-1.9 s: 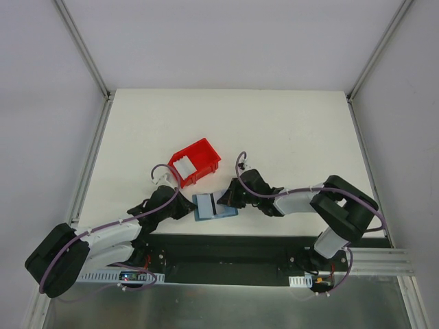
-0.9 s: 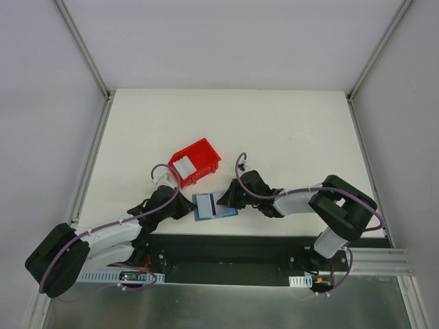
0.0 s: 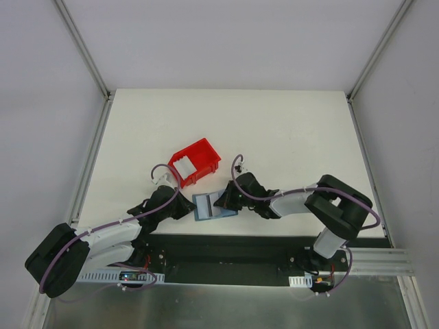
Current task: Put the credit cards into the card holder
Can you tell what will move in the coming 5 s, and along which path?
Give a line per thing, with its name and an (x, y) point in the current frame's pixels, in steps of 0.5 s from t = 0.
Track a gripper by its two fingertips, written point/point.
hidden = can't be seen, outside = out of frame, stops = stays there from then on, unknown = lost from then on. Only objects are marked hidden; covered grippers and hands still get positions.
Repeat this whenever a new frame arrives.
robot's right gripper: (215, 205)/(215, 205) (211, 204)/(218, 205) (213, 204)/(218, 204) (208, 205)/(212, 205) (220, 201)/(227, 200) (220, 205)/(224, 204) (219, 203)/(219, 203) (216, 199)/(216, 199) (199, 207)/(203, 206) (217, 188)/(225, 187) (218, 203)/(225, 202)

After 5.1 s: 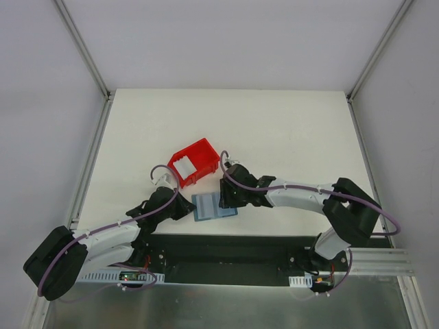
robot's right gripper: (220, 205)/(228, 204) (214, 206)/(220, 205) (200, 206)/(206, 205) (203, 201)/(211, 199) (222, 203)/(230, 202) (223, 204)/(225, 204) (213, 206)/(216, 205) (198, 208)/(205, 206) (202, 198)/(204, 198) (200, 205)/(206, 203) (182, 154)/(195, 150)

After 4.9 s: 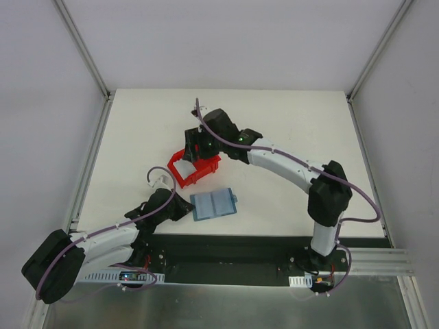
red plastic bin: (194, 164) (194, 164) (194, 165) (193, 165) (192, 165) (191, 166) (191, 166) (192, 165) (203, 163) (218, 160) (219, 160)
stack of white cards: (184, 168) (184, 168) (184, 168) (183, 168) (182, 169) (182, 169) (181, 169) (183, 169) (193, 166) (209, 164) (210, 164)
robot's right gripper: (184, 158)/(197, 154) (184, 165)/(198, 160) (181, 167)/(194, 164) (184, 166)/(193, 165) (185, 166)/(191, 165) (187, 164)/(190, 164) (186, 165)/(189, 164) (189, 164)/(197, 162) (206, 159)/(214, 156) (223, 160)/(235, 156) (206, 160)/(223, 156)

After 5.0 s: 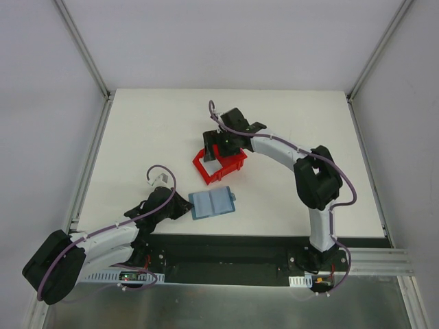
red plastic bin: (219, 160) (219, 161) (218, 162) (215, 163) (213, 164) (212, 165) (211, 165) (208, 166) (207, 167) (208, 166) (211, 165)
gold credit card: hidden hidden hidden hidden hidden hidden hidden (206, 165) (207, 163) (212, 163) (218, 163)
stack of white cards: (210, 164) (209, 165) (208, 165) (206, 167) (203, 168) (202, 168) (202, 169) (198, 170) (197, 171) (198, 170) (201, 170)
robot's right gripper: (206, 160)/(222, 156) (202, 166)/(218, 162) (202, 165)/(215, 162) (204, 164)/(213, 162) (206, 163)/(210, 162) (213, 158)/(215, 158) (202, 164)/(213, 162) (205, 163)/(206, 163) (209, 159)/(209, 159) (215, 158)/(216, 157) (204, 161)/(215, 158)

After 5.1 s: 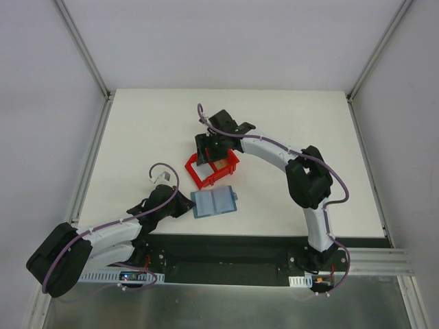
blue card holder: (214, 202) (214, 202) (214, 202) (214, 202) (214, 202) (215, 202) (220, 204) stops
red plastic bin: (212, 165) (211, 165) (209, 166) (208, 167) (206, 167) stops
gold credit card: (220, 162) (219, 163) (217, 164) (216, 165) (214, 165) stops
gold credit card: hidden hidden hidden hidden (206, 164) (211, 162) (225, 185) (226, 195) (225, 200) (224, 204) (224, 204)
stack of white cards: (202, 169) (202, 170) (199, 171) (198, 171) (196, 172) stops
robot's right gripper: (199, 164)/(211, 161) (197, 169)/(210, 166) (199, 168)/(207, 166) (201, 166)/(204, 165) (203, 163)/(204, 162) (213, 153)/(213, 153) (229, 175)/(229, 175) (228, 190)/(228, 190) (227, 198)/(227, 198) stops

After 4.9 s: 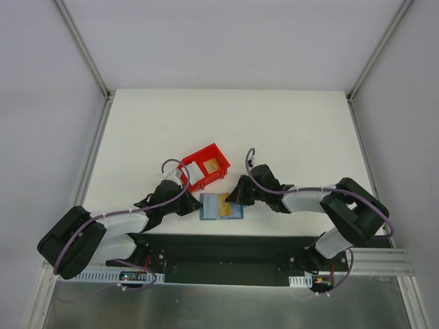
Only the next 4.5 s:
blue card holder: (222, 206) (222, 206) (222, 206) (222, 207) (222, 207) (221, 208) (219, 210) (216, 212) stops
gold credit card: (224, 204) (221, 205) (217, 205) (215, 206) (212, 206) (212, 207) (210, 210) (207, 210) stops
robot's right gripper: (226, 200)/(226, 200) (223, 200)/(223, 200) (216, 201)/(217, 201) (219, 201)/(225, 201) (213, 203)/(217, 203) (210, 204)/(217, 203) (220, 203)/(227, 202) (231, 207)/(235, 205) (230, 198)/(239, 197) (238, 212)/(248, 211)

